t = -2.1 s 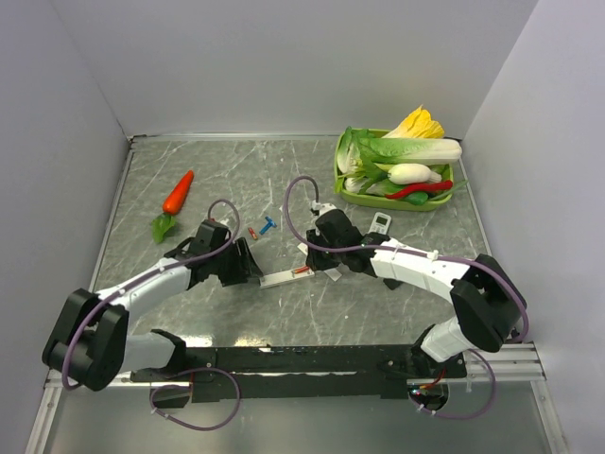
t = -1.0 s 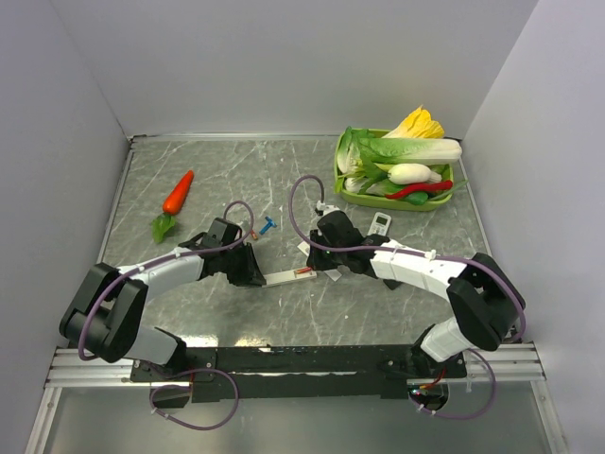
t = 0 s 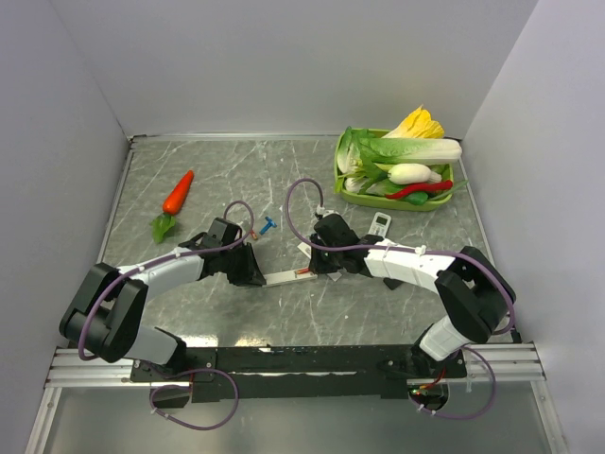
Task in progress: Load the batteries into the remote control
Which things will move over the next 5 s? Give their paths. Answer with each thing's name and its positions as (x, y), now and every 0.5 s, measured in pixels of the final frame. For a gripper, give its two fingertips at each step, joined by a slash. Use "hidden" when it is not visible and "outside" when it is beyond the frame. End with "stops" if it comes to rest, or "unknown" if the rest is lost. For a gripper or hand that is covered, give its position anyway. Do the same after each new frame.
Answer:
robot's left gripper: (262, 283)/(265, 282) (262, 283)/(265, 282) (262, 283)/(265, 282) (262, 283)/(265, 282) (262, 283)/(265, 282) (262, 284)/(265, 283) (262, 285)/(264, 284) (262, 285)/(264, 285) (257, 279)/(263, 278) (231, 264)/(253, 256) (237, 236)/(251, 232)
robot's right gripper: (310, 268)/(313, 267) (310, 268)/(313, 268) (310, 267)/(315, 267) (310, 266)/(313, 266) (309, 267)/(311, 267) (308, 266)/(309, 266) (304, 260)/(305, 260) (301, 262)/(301, 262) (295, 265)/(299, 263) (298, 238)/(326, 225) (318, 246)/(346, 240)

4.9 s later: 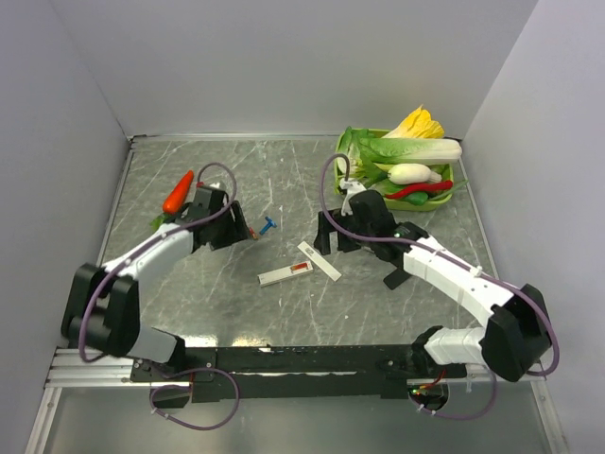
red battery: (252, 233) (252, 233) (253, 233) (254, 234) (254, 240) (262, 239) (273, 237) (286, 243) (305, 297) (309, 312) hidden
robot's left gripper: (232, 243)/(251, 236) (241, 237)/(251, 234) (244, 231)/(253, 228) (250, 231)/(255, 230) (254, 235)/(254, 235) (261, 237)/(261, 237) (273, 228)/(273, 228) (276, 228)/(277, 228) (276, 229)/(277, 229) (249, 234)/(262, 232) (231, 240)/(249, 238)
robot's right gripper: (315, 244)/(343, 238) (325, 252)/(352, 245) (325, 252)/(353, 246) (324, 253)/(351, 247) (318, 252)/(344, 246) (297, 245)/(316, 243) (287, 239)/(297, 236) (279, 240)/(285, 237) (277, 240)/(280, 238) (310, 274)/(320, 269) (313, 315)/(322, 302)

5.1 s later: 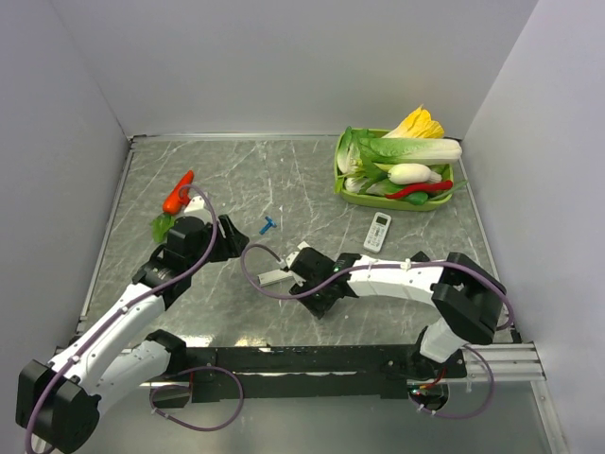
robot's left gripper: (229, 241)/(247, 238) (227, 244)/(246, 241) (227, 246)/(246, 243) (227, 247)/(246, 244) (226, 246)/(246, 243) (223, 247)/(243, 244) (185, 236)/(215, 230) (158, 234)/(192, 224) (158, 234)/(192, 224) (160, 234)/(194, 224) (173, 234)/(207, 227)
robot's right gripper: (313, 313)/(323, 301) (311, 311)/(320, 301) (314, 307)/(314, 307) (320, 297)/(329, 296) (310, 296)/(322, 294) (312, 289)/(321, 281) (330, 286)/(337, 275) (324, 295)/(330, 284) (312, 290)/(320, 279) (313, 290)/(315, 287) (312, 280)/(312, 280)

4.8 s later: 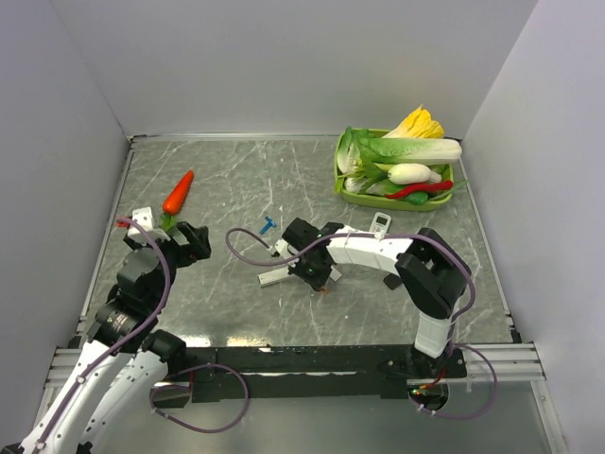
red battery: (321, 288) hidden hidden hidden hidden hidden hidden hidden (300, 270) stops
robot's left gripper: (171, 234)/(205, 227) (177, 235)/(210, 228) (180, 234)/(213, 228) (182, 234)/(215, 228) (182, 234)/(215, 228) (183, 234)/(216, 228) (183, 234)/(216, 228) (183, 234)/(217, 228) (192, 235)/(224, 230) (228, 265)/(256, 259) (238, 281)/(266, 276)
robot's right gripper: (316, 287)/(316, 287) (291, 264)/(291, 264) (289, 266)/(289, 266) (290, 270)/(290, 270) (291, 269)/(291, 269) (292, 271)/(292, 271) (292, 274)/(292, 271) (294, 276)/(293, 272) (290, 270)/(295, 246) (290, 260)/(316, 248) (290, 268)/(318, 261)

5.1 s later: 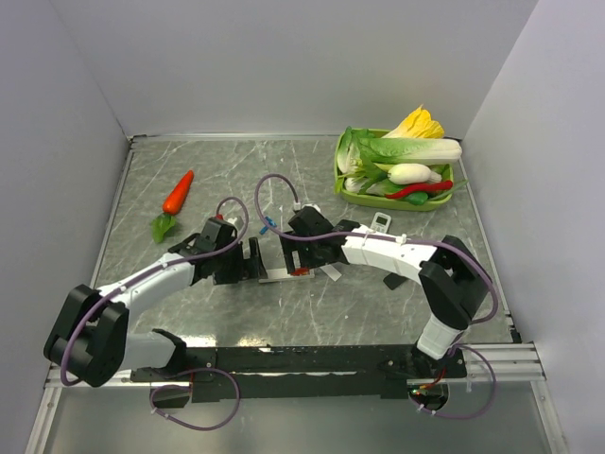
robot's left gripper: (238, 280)/(266, 276) (240, 282)/(268, 277) (241, 282)/(269, 277) (243, 282)/(270, 277) (252, 280)/(268, 278) (256, 281)/(266, 280) (257, 280)/(267, 279) (261, 280)/(266, 279) (261, 279)/(266, 279) (259, 279)/(268, 278) (262, 272)/(273, 270)
robot's right gripper: (289, 268)/(318, 261) (290, 270)/(318, 264) (291, 272)/(319, 265) (294, 273)/(321, 266) (294, 273)/(320, 267) (292, 273)/(318, 268) (296, 270)/(321, 267) (297, 270)/(316, 268) (301, 272)/(320, 269) (307, 276)/(327, 273) (298, 265)/(320, 262)

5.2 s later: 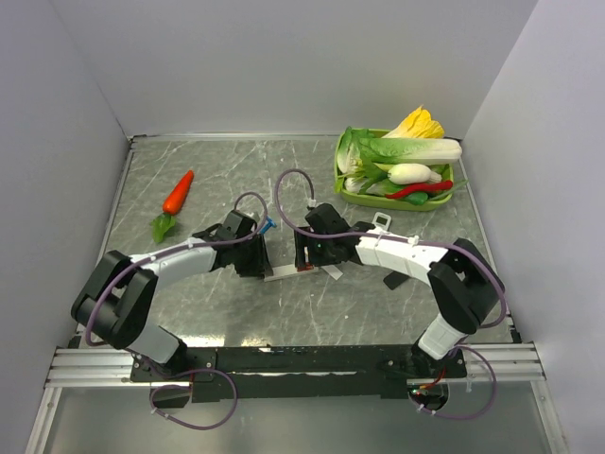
robot's right gripper: (297, 264)/(318, 262) (299, 268)/(320, 265) (302, 269)/(320, 266) (302, 269)/(320, 266) (299, 271)/(322, 266) (299, 267)/(317, 262) (304, 269)/(304, 269) (302, 276)/(302, 276) (301, 268)/(301, 267) (299, 262)/(299, 262) (301, 267)/(302, 267)

